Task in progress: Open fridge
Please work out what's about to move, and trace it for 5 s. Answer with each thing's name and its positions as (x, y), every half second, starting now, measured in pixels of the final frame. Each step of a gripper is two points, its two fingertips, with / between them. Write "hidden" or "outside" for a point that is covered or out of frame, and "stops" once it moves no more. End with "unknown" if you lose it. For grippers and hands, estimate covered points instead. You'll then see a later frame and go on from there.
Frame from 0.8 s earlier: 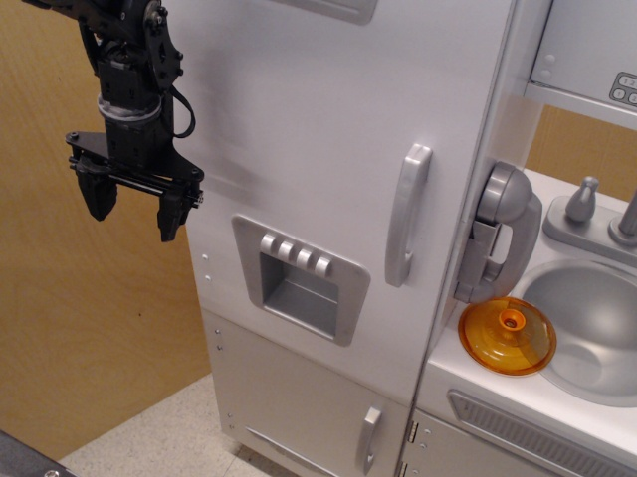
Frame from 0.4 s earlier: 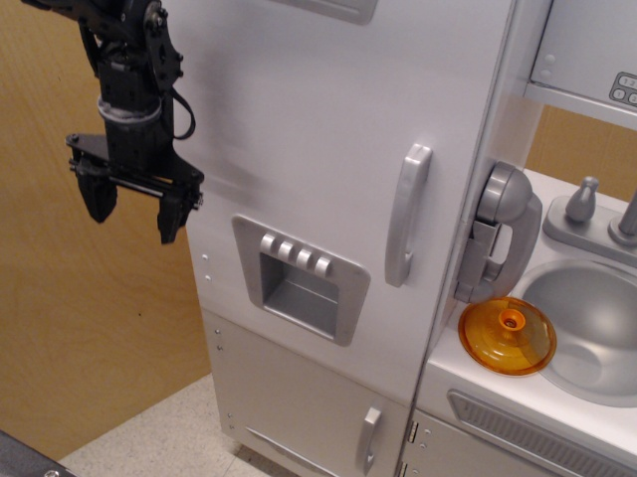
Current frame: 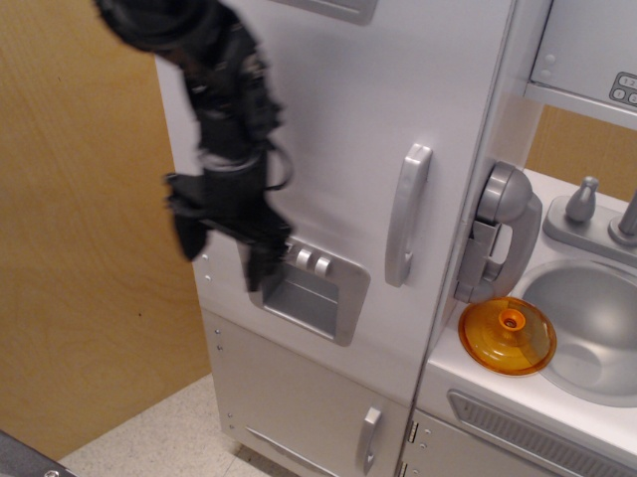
white fridge door with handle and ice dispenser: (323, 169) (323, 169) (323, 169) (323, 169) (323, 169) (312, 179) (288, 191) (269, 201) stops
black robot gripper: (189, 259)/(254, 290) (262, 277)/(330, 312) (319, 262)/(394, 295) (352, 234)/(429, 262) (368, 226)/(412, 241) (347, 256)/(380, 272) (278, 288)/(335, 320) (233, 328)/(311, 375) (315, 411)/(400, 474) (387, 382)/(474, 436) (369, 327)/(452, 372)

